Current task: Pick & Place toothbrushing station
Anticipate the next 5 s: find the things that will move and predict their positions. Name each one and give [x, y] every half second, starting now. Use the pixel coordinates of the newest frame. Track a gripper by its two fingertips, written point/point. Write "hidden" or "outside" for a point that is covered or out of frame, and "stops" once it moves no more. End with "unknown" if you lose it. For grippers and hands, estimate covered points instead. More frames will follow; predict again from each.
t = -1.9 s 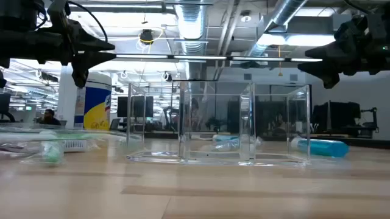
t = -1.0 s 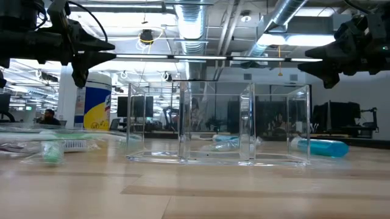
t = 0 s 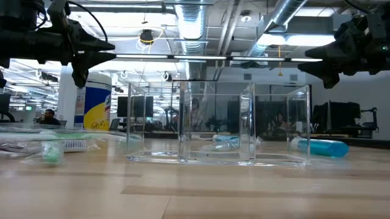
robot's left gripper: [117, 57]/[116, 51] [117, 57]/[116, 51] [117, 57]/[116, 51] [117, 57]/[116, 51] [117, 57]/[116, 50] [117, 54]/[117, 47] [117, 47]/[116, 40] [117, 45]/[117, 38] [117, 41]/[116, 34] [118, 45]/[117, 38] [141, 0]/outside
robot's right gripper: [304, 57]/[297, 68] [304, 57]/[297, 68] [304, 57]/[297, 68] [304, 57]/[297, 68] [304, 57]/[297, 68] [303, 51]/[297, 63] [311, 11]/[302, 28] [316, 2]/[305, 21] [311, 10]/[304, 29] [310, 15]/[304, 34] outside/[305, 3]

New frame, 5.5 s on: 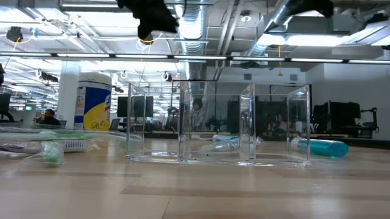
robot's left gripper: [176, 34]/[177, 29] [161, 85]/[163, 83] [165, 92]/[167, 90] [163, 94]/[165, 92] [159, 103]/[161, 101] [156, 108]/[158, 106] [157, 108]/[159, 106] [157, 108]/[159, 106] [155, 108]/[157, 106] [154, 108]/[156, 106] [136, 125]/[138, 124]
robot's right gripper: [287, 10]/[290, 18] [310, 68]/[320, 75] [329, 98]/[347, 104] [295, 117]/[314, 123] [292, 120]/[309, 125] [292, 133]/[310, 140] [301, 146]/[319, 152] [300, 147]/[320, 154] [306, 146]/[330, 152] [300, 138]/[326, 145] [290, 137]/[312, 143]

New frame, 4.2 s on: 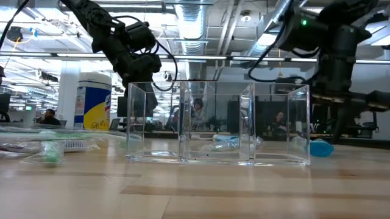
blue mouthwash bottle with white cap: [313, 147] [314, 147] [315, 147] [308, 138] [267, 90] [227, 42] [194, 3] hidden [211, 24] [216, 65] [238, 80]
clear acrylic organizer: [218, 123] [218, 123] [218, 123] [218, 123] [218, 123] [218, 123] [218, 123] [218, 123] [218, 123] [221, 123] [234, 124]
robot's left gripper: [156, 107]/[157, 105] [151, 111]/[152, 109] [133, 128]/[134, 126] [138, 126]/[139, 124] [139, 126]/[140, 123] [164, 104]/[166, 100] [180, 73]/[181, 67] [178, 25]/[178, 19] [188, 35]/[189, 30] [192, 53]/[194, 48] [192, 54]/[194, 50]
robot's right gripper: [305, 138]/[330, 144] [296, 138]/[320, 145] [288, 135]/[311, 142] [296, 151]/[319, 157] [294, 148]/[304, 151] [215, 75]/[219, 81] outside outside [197, 5]/[198, 14] [197, 36]/[199, 44] [228, 50]/[228, 58]

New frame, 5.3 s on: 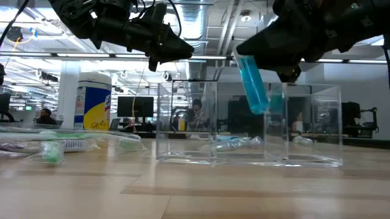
blue mouthwash bottle with white cap: [250, 79] [252, 82] [252, 102] [252, 116] stops
robot's left gripper: [191, 55]/[193, 51] [191, 56]/[193, 52] [191, 57]/[193, 53] [186, 72]/[188, 67] [179, 90]/[179, 89] [200, 106]/[198, 108] [213, 114]/[210, 117] [218, 124]/[215, 128] [225, 113]/[224, 115] [184, 58]/[187, 56] [148, 1]/outside
robot's right gripper: [237, 54]/[237, 61] [242, 53]/[240, 62] [241, 52]/[239, 61] outside/[233, 0] outside/[235, 0] outside/[231, 4] outside outside outside [255, 35]/[257, 40] [225, 90]/[229, 93]

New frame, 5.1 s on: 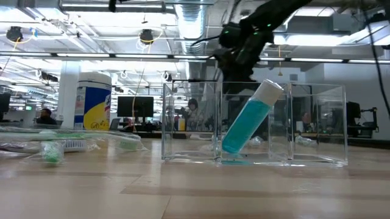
blue mouthwash bottle with white cap: [227, 139] [227, 139] [227, 139] [227, 139] [226, 139] [216, 139] [202, 139] [197, 139] [197, 139] [198, 139] hidden
robot's left gripper: outside [141, 5]/[143, 1] [143, 3]/outside [143, 3]/outside [143, 7]/[144, 3] [145, 12]/[147, 8] [153, 57]/[153, 56] [183, 95]/[183, 95] [192, 135]/[192, 135] [201, 139]/[201, 139] [204, 108]/[204, 108]
robot's right gripper: [221, 97]/[225, 100] [216, 111]/[221, 113] [217, 117]/[224, 120] [233, 129]/[235, 129] [242, 145]/[242, 145] [190, 119]/[190, 119] [187, 100]/[187, 100] [196, 6]/[196, 6] outside outside outside

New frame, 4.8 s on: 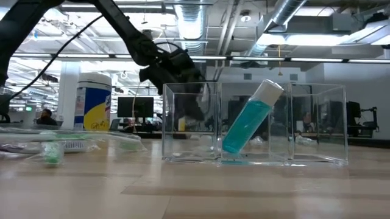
plastic-wrapped toothpaste tube: [219, 146] [219, 146] [219, 146] [219, 146] [219, 146] [219, 146] [220, 146] [226, 146] [238, 145] stops
robot's left gripper: [203, 118]/[203, 118] [206, 76]/[206, 74] [197, 110]/[207, 98] [196, 126]/[207, 117] [200, 136]/[213, 126] [209, 145]/[220, 135] [215, 153]/[223, 146] [218, 152]/[218, 152] [228, 128]/[228, 128] [214, 103]/[218, 98] [213, 67]/[218, 56]
robot's right gripper: outside outside outside outside outside outside outside outside outside outside [245, 48]/[247, 51]

